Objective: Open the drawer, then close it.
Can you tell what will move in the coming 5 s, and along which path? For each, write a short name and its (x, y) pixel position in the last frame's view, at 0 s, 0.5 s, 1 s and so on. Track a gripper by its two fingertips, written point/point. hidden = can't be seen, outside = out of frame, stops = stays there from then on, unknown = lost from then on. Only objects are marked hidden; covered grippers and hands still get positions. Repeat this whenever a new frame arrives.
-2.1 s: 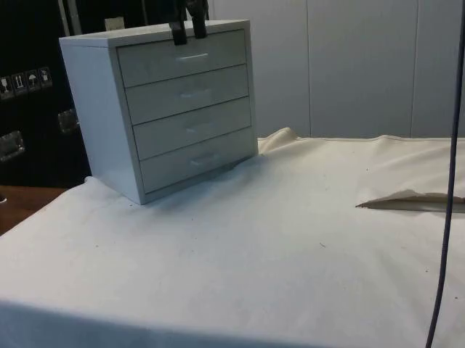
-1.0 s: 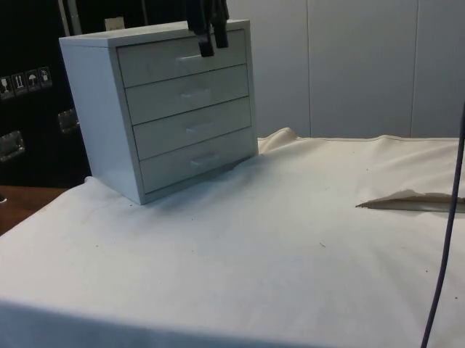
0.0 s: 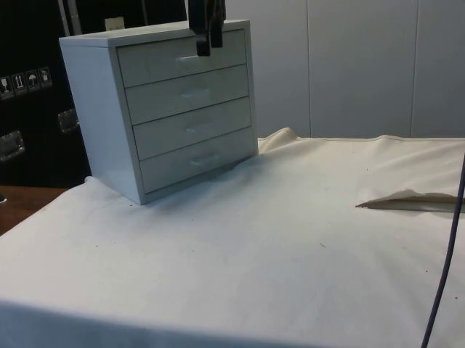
black two-finger gripper: (204, 55)/(217, 46) (203, 54)/(213, 43) (203, 54)/(210, 40) (204, 58)/(206, 41) (204, 64)/(204, 44) (206, 67)/(203, 47) (206, 69)/(201, 47) (201, 74)/(194, 50) (201, 78)/(193, 51) (204, 78)/(196, 52) (208, 78)/(200, 52)

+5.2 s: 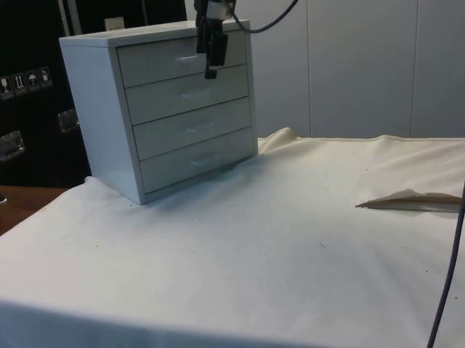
black two-finger gripper: (210, 78)/(201, 52) (213, 72)/(204, 48) (214, 72)/(203, 46) (214, 77)/(201, 50) (207, 80)/(194, 51) (201, 79)/(192, 58) (196, 78)/(191, 63) (196, 75)/(192, 62) (195, 71)/(193, 60) stops

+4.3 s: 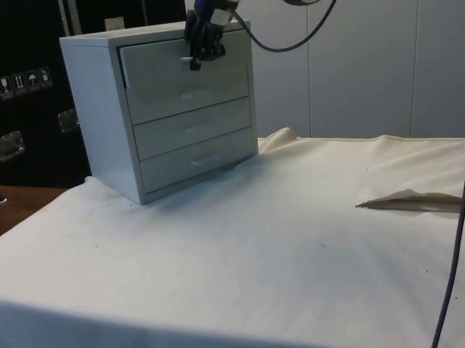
black two-finger gripper: (195, 69)/(193, 59) (194, 69)/(193, 59) (193, 70)/(192, 60) (193, 69)/(193, 58) (195, 67)/(194, 57) (197, 66)/(196, 56) (199, 65)/(197, 56) (201, 66)/(199, 57) (203, 69)/(202, 60) stops

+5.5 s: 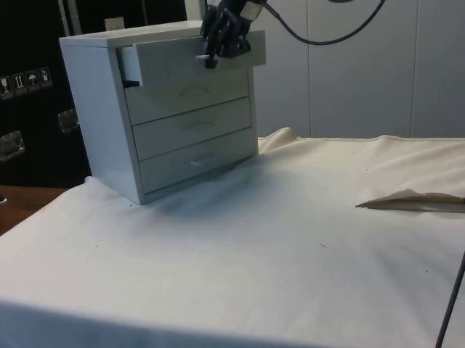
white drawer with handle: (193, 57) (194, 57) (195, 58) (196, 58) (197, 58) (198, 60) (199, 61) (200, 62) (203, 62) (206, 63) (209, 64)
black two-finger gripper: (210, 67)/(208, 57) (211, 68)/(210, 59) (214, 69)/(212, 59) (217, 69)/(215, 59) (219, 70)/(218, 59) (222, 71)/(219, 61) (224, 73)/(221, 62) (227, 73)/(225, 63) (233, 74)/(231, 64) (241, 76)/(238, 65) (245, 77)/(242, 67)

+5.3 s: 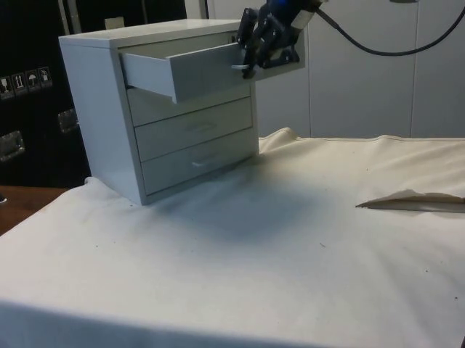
white drawer with handle: (211, 65) (210, 74) (209, 80) (209, 80) (209, 80) (209, 80) (209, 80) (209, 79) (207, 76) (202, 70) (197, 63)
black two-finger gripper: (247, 78)/(245, 67) (253, 83)/(239, 62) (261, 89)/(238, 60) (271, 99)/(242, 62) (280, 109)/(251, 73) (270, 105)/(259, 92) (257, 101)/(252, 94) (244, 97)/(241, 91) (232, 88)/(229, 84) (221, 73)/(218, 69) (210, 57)/(207, 53)

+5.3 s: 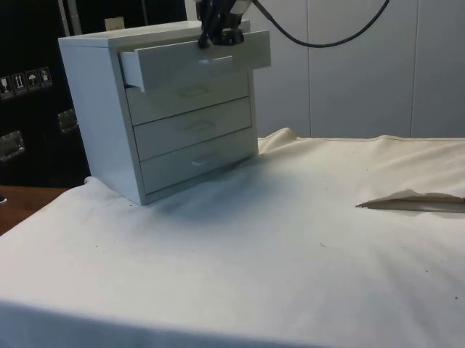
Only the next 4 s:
white drawer with handle: (195, 59) (191, 59) (187, 58) (185, 58) stops
black two-finger gripper: (203, 48)/(201, 44) (196, 52)/(193, 48) (189, 55)/(186, 51) (185, 56)/(183, 52) (184, 57)/(182, 53) (183, 57)/(181, 53) (185, 53)/(183, 49) (189, 46)/(187, 43) (193, 41)/(190, 37)

